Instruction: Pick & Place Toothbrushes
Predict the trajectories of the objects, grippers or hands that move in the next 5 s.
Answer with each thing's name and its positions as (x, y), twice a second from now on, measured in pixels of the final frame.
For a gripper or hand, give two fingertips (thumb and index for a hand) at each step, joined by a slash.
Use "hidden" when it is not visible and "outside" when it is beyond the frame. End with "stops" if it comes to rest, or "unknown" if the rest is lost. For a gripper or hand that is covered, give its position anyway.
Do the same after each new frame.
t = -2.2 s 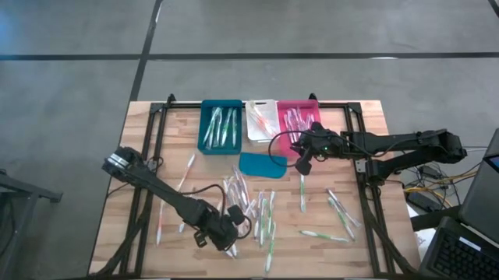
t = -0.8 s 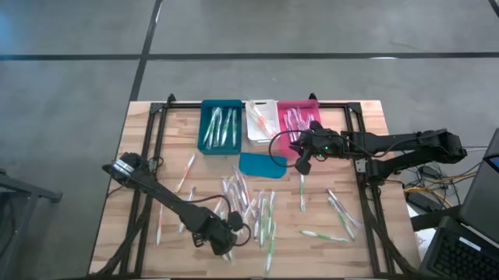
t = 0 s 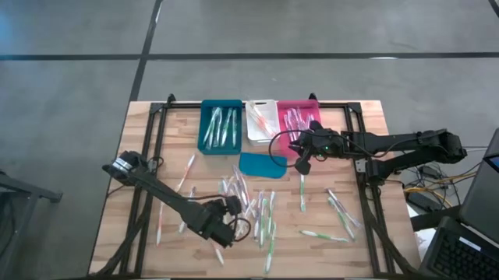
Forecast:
green toothbrush: (227, 216) (229, 192) hidden (228, 127) stops
hand on the left: outside outside outside outside (212, 273)/(196, 259) (221, 272)/(208, 257) (223, 274)/(210, 262) (219, 278)/(203, 270) outside outside outside
robot's left gripper: (221, 203)/(221, 203) (220, 178)/(220, 178) (220, 143)/(220, 143) (218, 112)/(218, 112) (221, 114)/(221, 114) (222, 118)/(222, 118) (225, 120)/(223, 120) (228, 119)/(225, 121) (221, 110)/(220, 114) (232, 121)/(232, 124) (240, 118)/(241, 120)
robot's right gripper: (289, 146)/(290, 144) (288, 147)/(290, 143) (289, 145)/(289, 143) (290, 139)/(291, 138) (293, 127)/(294, 124) (291, 130)/(293, 126) stops

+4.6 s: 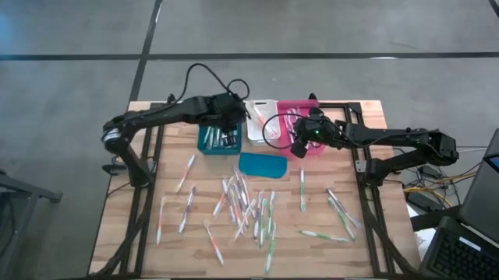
robot's left gripper: (234, 121)/(234, 123) (240, 120)/(241, 122) (234, 131)/(234, 133) (232, 150)/(233, 152) (233, 158)/(233, 160) (228, 180)/(228, 182) (221, 188)/(221, 189) stops
robot's right gripper: (289, 132)/(293, 125) (289, 132)/(293, 124) (289, 131)/(293, 125) (276, 133)/(278, 129) (280, 155)/(280, 154) (294, 176)/(294, 176) (295, 183)/(295, 183) (283, 192)/(283, 192) (266, 202)/(264, 197) (260, 210)/(254, 204) (261, 215)/(255, 210)

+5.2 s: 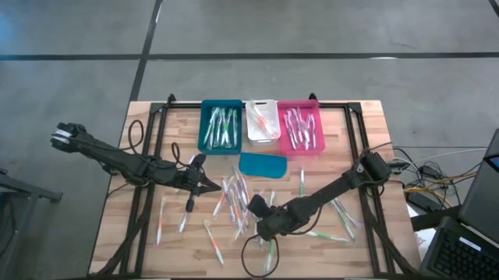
pink toothbrush: (258, 215) (258, 215) (258, 215) (257, 215) (257, 215) (262, 212) (268, 208) (278, 189) (292, 161) (299, 136) (302, 122)
robot's right gripper: (261, 216)/(255, 211) (260, 215)/(255, 210) (260, 215)/(257, 212) (258, 216)/(255, 213) (258, 218)/(255, 215) (257, 217)/(256, 217) (263, 214)/(262, 213) (282, 187)/(282, 187) (295, 159)/(295, 159) (301, 136)/(300, 136) (307, 126)/(306, 125)

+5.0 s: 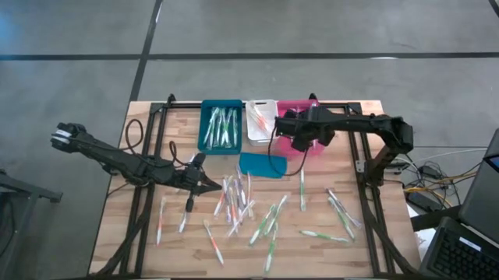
pink toothbrush: (302, 122) (299, 120) (297, 121) (294, 127) stops
hand on the right: outside outside (317, 275)/(325, 272) (307, 273)/(314, 268) (305, 272)/(311, 267) (303, 270)/(310, 266) (305, 272)/(312, 267) (310, 276)/(318, 272) outside outside outside
robot's left gripper: (222, 187)/(222, 188) (222, 187)/(222, 188) (222, 187)/(222, 188) (222, 187)/(222, 188) (222, 187)/(222, 188) (222, 187)/(222, 188) (222, 187)/(222, 188) (222, 187)/(222, 188) (222, 187)/(222, 188) (222, 187)/(222, 188) (223, 172)/(223, 174)
robot's right gripper: (307, 126)/(306, 125) (301, 121)/(301, 121) (300, 118)/(300, 118) (297, 125)/(297, 125) (296, 128)/(295, 128) (297, 128)/(291, 127) (297, 128)/(291, 125) (295, 124)/(293, 123) (290, 124)/(290, 124) (286, 135)/(286, 135) (287, 150)/(287, 150)

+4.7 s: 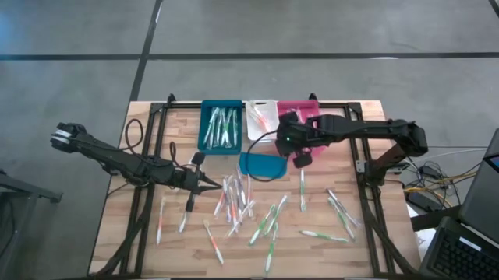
orange toothbrush: (186, 173) (186, 173) (186, 173) (186, 173) (186, 173) (186, 173) (186, 175) (186, 177) (186, 180) (197, 175) (225, 177)
robot's left gripper: (222, 186)/(222, 188) (220, 163)/(221, 164) (199, 151)/(203, 156) (185, 157)/(192, 162) (182, 163)/(188, 168) (181, 167)/(187, 171) (182, 174)/(188, 179) (183, 177)/(186, 180) (186, 185)/(187, 186) (193, 176)/(193, 177) (223, 173)/(223, 173)
robot's right gripper: (284, 141)/(284, 141) (290, 155)/(290, 155) (295, 162)/(295, 162) (294, 162)/(294, 162) (293, 162)/(293, 162) (292, 162)/(292, 162) (292, 162)/(292, 162) (292, 162)/(292, 162) (292, 162)/(292, 162) (293, 162)/(293, 162) (290, 166)/(290, 166)

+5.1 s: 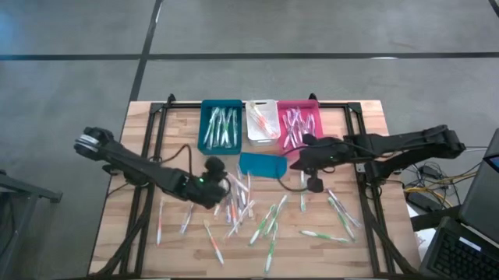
orange toothbrush: (232, 178) (250, 172) (262, 166) (266, 162) (266, 161) (266, 157) (267, 150) (269, 131) (260, 112) (260, 111) (261, 117)
robot's left gripper: (227, 173)/(227, 173) (250, 171)/(250, 171) (262, 164)/(262, 164) (265, 161)/(265, 161) (265, 161)/(265, 161) (265, 161)/(265, 161) (265, 160)/(263, 162) (258, 165)/(259, 172) (232, 151)/(233, 156) (219, 150)/(220, 154) (219, 151)/(220, 156)
robot's right gripper: (290, 168)/(290, 168) (290, 174)/(290, 173) (284, 179)/(285, 173) (278, 180)/(278, 170) (270, 178)/(272, 169) (270, 172)/(271, 169) (271, 170)/(271, 169) (273, 144)/(273, 144) (268, 124)/(269, 123) (268, 124)/(269, 123) (268, 129)/(268, 129)

